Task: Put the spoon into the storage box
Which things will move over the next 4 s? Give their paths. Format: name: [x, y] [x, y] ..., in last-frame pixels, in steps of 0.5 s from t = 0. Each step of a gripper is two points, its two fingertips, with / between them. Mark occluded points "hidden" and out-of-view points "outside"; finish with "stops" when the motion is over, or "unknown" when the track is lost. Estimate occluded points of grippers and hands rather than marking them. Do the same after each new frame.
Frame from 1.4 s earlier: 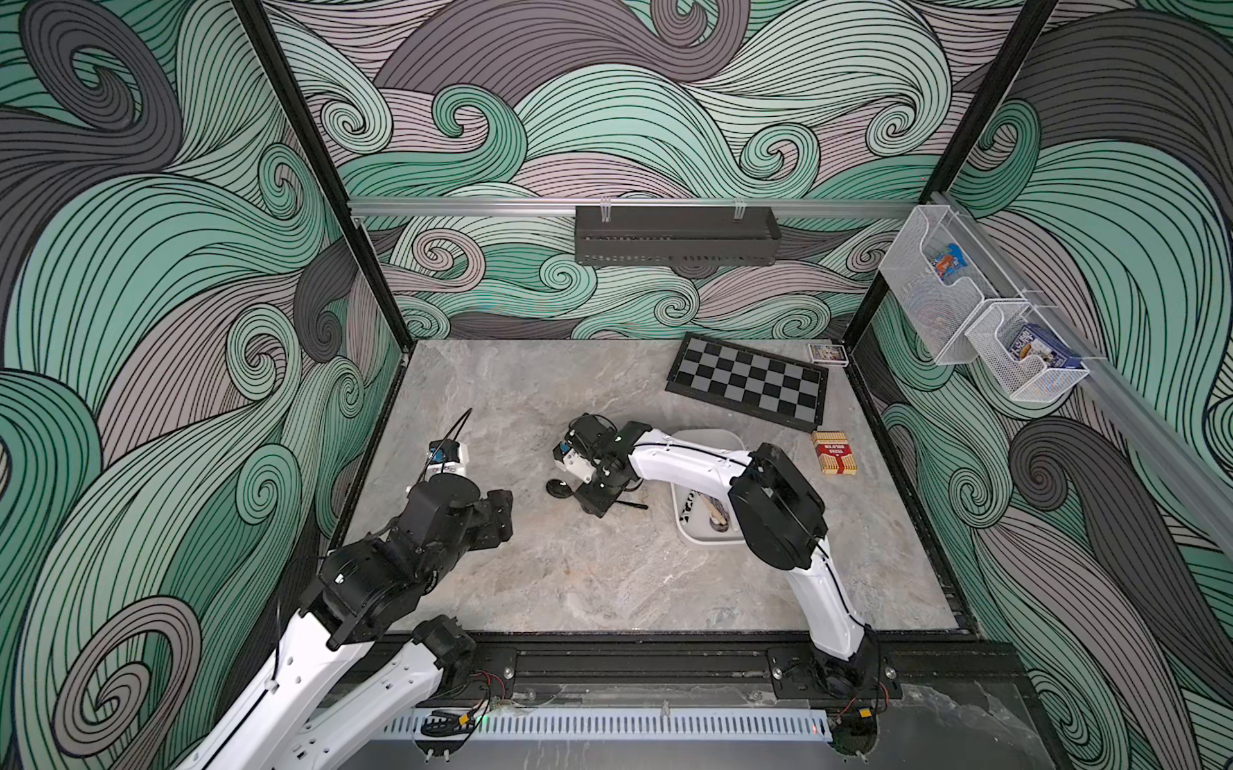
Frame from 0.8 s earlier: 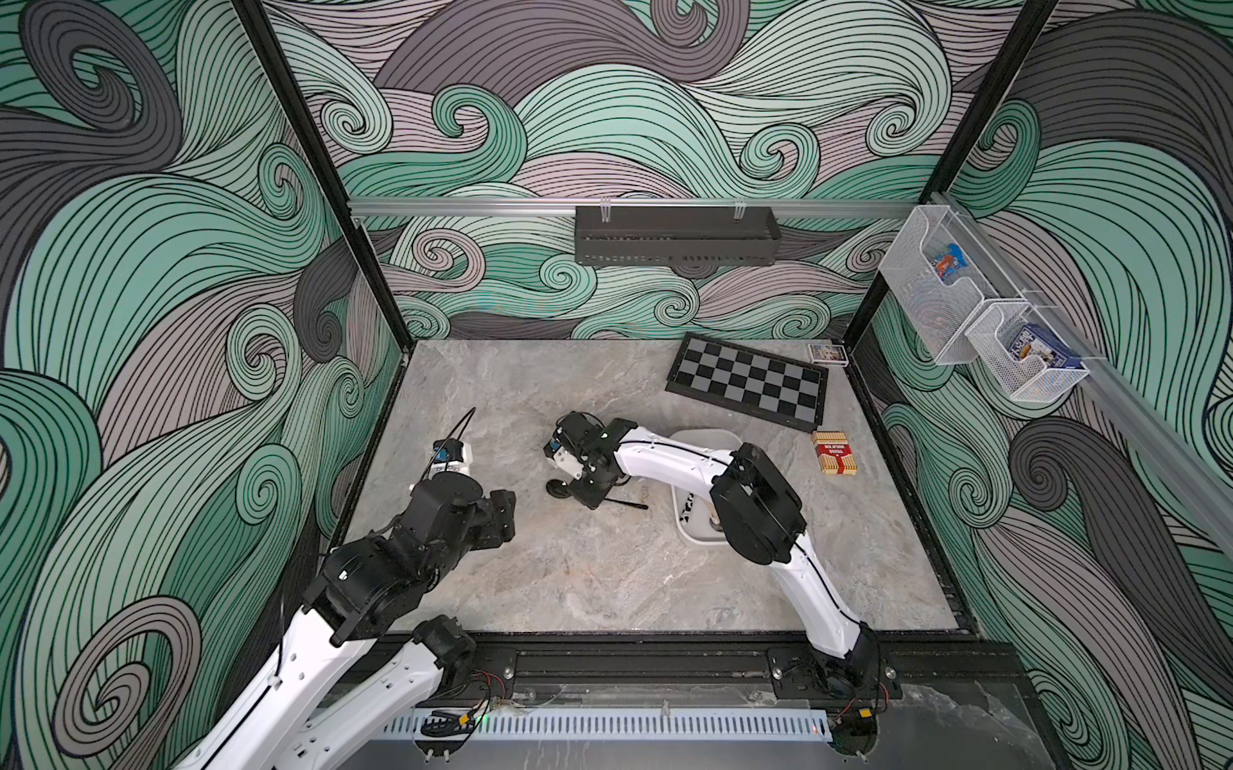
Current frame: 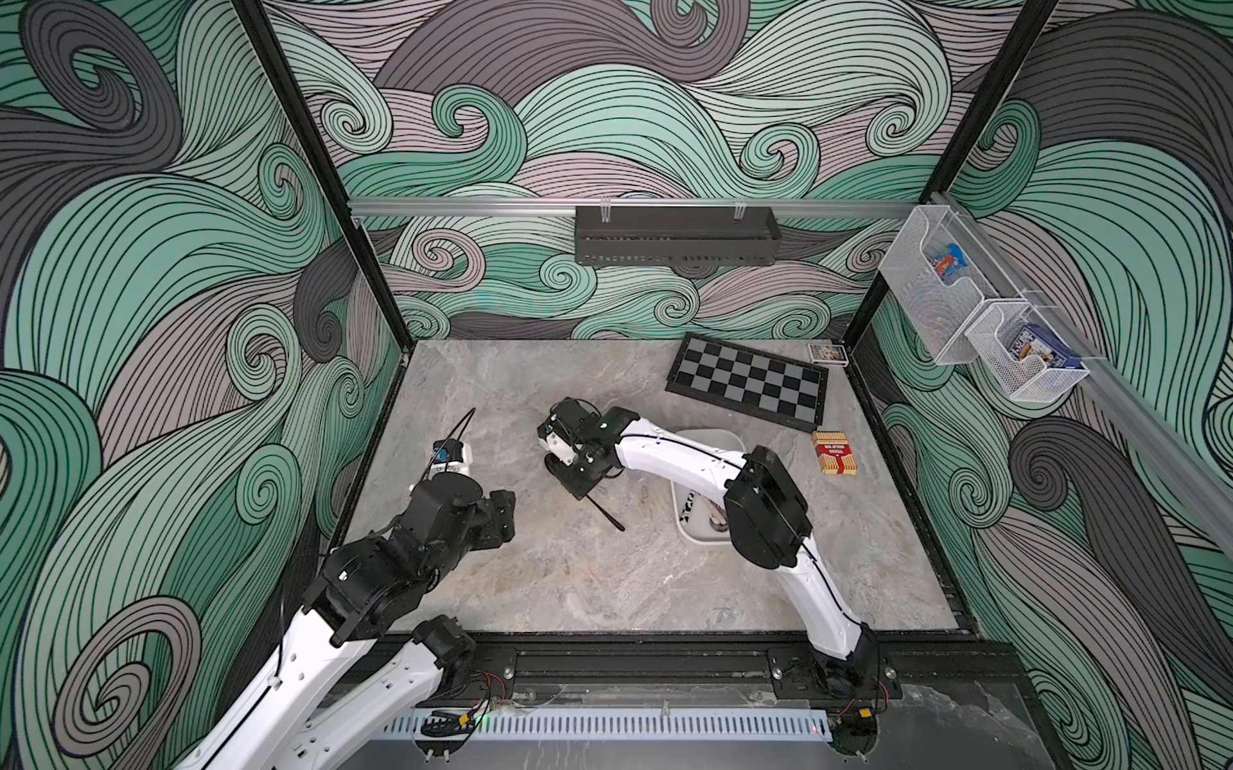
black spoon: [580, 489] [669, 416] [709, 477] stops
left gripper: [507, 501]/[434, 501] [507, 501]/[434, 501] [509, 501]/[435, 501] [511, 501]/[437, 501] [519, 493]/[446, 493] [555, 464]/[485, 464] [535, 457]/[476, 453] [521, 446]/[467, 445] [507, 435]/[457, 437]
right gripper: [574, 493]/[584, 483] [665, 420]/[674, 416] [701, 470]/[713, 466] [703, 475]/[715, 472] [707, 473]/[731, 470] [751, 472]/[811, 472] [751, 466]/[806, 466] [756, 450]/[809, 451] [761, 433]/[811, 435]

